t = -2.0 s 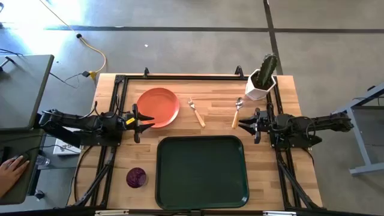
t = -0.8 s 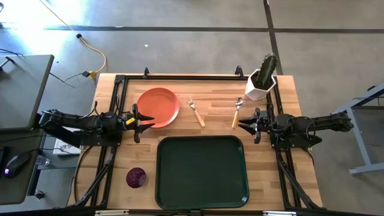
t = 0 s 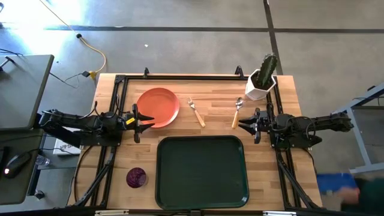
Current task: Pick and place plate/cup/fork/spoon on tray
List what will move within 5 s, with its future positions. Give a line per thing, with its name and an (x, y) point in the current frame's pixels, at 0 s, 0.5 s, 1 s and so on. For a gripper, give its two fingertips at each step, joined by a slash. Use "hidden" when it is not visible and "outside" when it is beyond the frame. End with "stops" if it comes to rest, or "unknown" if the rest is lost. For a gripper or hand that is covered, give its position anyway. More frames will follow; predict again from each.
robot's left gripper: (154, 120)/(155, 124) (154, 120)/(155, 124) (154, 119)/(155, 124) (152, 114)/(152, 119) (141, 101)/(141, 106) (136, 93)/(137, 97) (147, 89)/(150, 95) (159, 107)/(161, 112) (164, 118)/(165, 124) (164, 122)/(165, 128) (162, 122)/(164, 127)
robot's right gripper: (238, 124)/(239, 121) (238, 124)/(239, 121) (238, 124)/(239, 121) (238, 124)/(239, 121) (239, 119)/(240, 116) stops

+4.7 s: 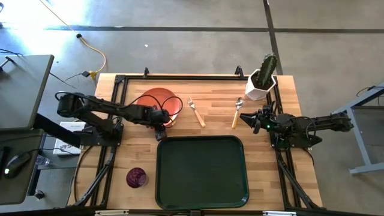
orange plate: (158, 107) (158, 107) (163, 106) (172, 105) (181, 105) (191, 123) (199, 145) (204, 156) (203, 164) (201, 171) (200, 170)
robot's left gripper: (163, 122)/(165, 127) (162, 122)/(164, 127) (163, 123)/(163, 124) (169, 123)/(169, 123) (178, 124)/(178, 124) (182, 136)/(182, 136) (177, 155)/(177, 155) (184, 168)/(184, 169) (183, 177)/(183, 177) (181, 179)/(180, 180) (180, 179)/(180, 179)
robot's right gripper: (240, 116)/(240, 114) (240, 116)/(240, 114) (240, 116)/(240, 114) (240, 115)/(241, 114) (243, 109)/(244, 108) stops

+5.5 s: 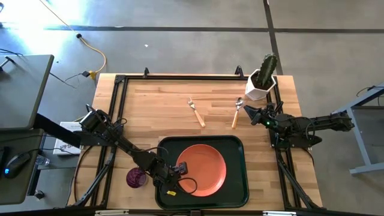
robot's left gripper: (181, 179)/(178, 180) (180, 178)/(178, 179) (177, 171)/(175, 172) (172, 138)/(171, 141) (161, 107)/(162, 110) (137, 81)/(139, 83) (129, 82)/(132, 83) stops
robot's right gripper: (244, 107)/(245, 106) (244, 107)/(245, 106) (243, 108)/(244, 107) (243, 109)/(243, 108) (257, 91)/(257, 89) (249, 88)/(250, 87) (240, 103)/(242, 103) (236, 109)/(239, 110) (236, 113)/(239, 113) (234, 116)/(238, 115) (234, 117)/(239, 116)

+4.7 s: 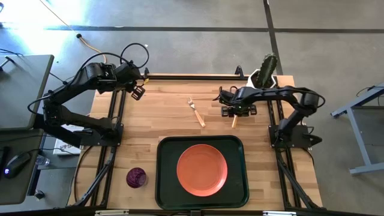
spoon with wooden handle: (237, 113) (237, 113) (237, 113) (237, 112) (234, 114) (229, 128) (228, 144) (230, 157) (232, 165) (232, 167) (232, 170)
robot's right gripper: (233, 116)/(239, 116) (234, 117)/(238, 116) (236, 118)/(237, 118) (236, 116)/(237, 116) (233, 119)/(233, 119) (227, 130)/(227, 130) (225, 148)/(225, 148) (229, 165)/(229, 165) (232, 170)/(232, 170) (233, 172)/(233, 172) (231, 174)/(231, 174)

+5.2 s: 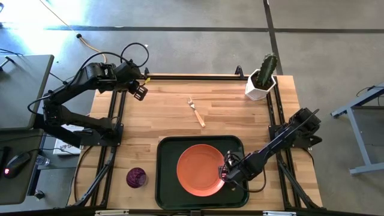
robot's left gripper: (135, 83)/(138, 84) (135, 83)/(138, 84) (135, 83)/(137, 84) (135, 83)/(137, 85) (135, 83)/(137, 85) (135, 83)/(137, 85) (135, 83)/(137, 85) (136, 83)/(138, 86) (140, 93)/(141, 96) (137, 106)/(139, 108) (136, 125)/(136, 128)
robot's right gripper: (231, 175)/(231, 175) (231, 175)/(233, 175) (231, 177)/(233, 177) (231, 177)/(233, 177) (231, 177)/(233, 177) (231, 177)/(234, 177) (231, 176)/(234, 176) (233, 172)/(236, 172) (233, 150)/(236, 150) (240, 127)/(243, 127) (246, 114)/(249, 113)

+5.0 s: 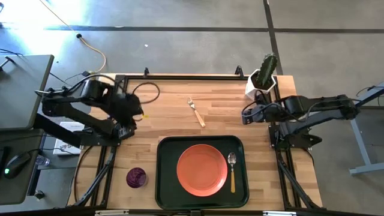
purple cup: (136, 178) (136, 178) (136, 178) (136, 178) (136, 178) (136, 178) (136, 178) (136, 178) (135, 178) (135, 177) (142, 167)
robot's left gripper: (136, 125)/(136, 128) (133, 135)/(134, 141) (136, 149)/(136, 156) (138, 160)/(138, 166) (139, 165)/(138, 172) (138, 166)/(138, 172) (139, 165)/(138, 171) (138, 164)/(138, 169) (137, 167)/(137, 168) (136, 166)/(136, 167) (139, 159)/(139, 160)
robot's right gripper: (246, 114)/(249, 113) (246, 111)/(250, 109) (247, 108)/(250, 106) stops

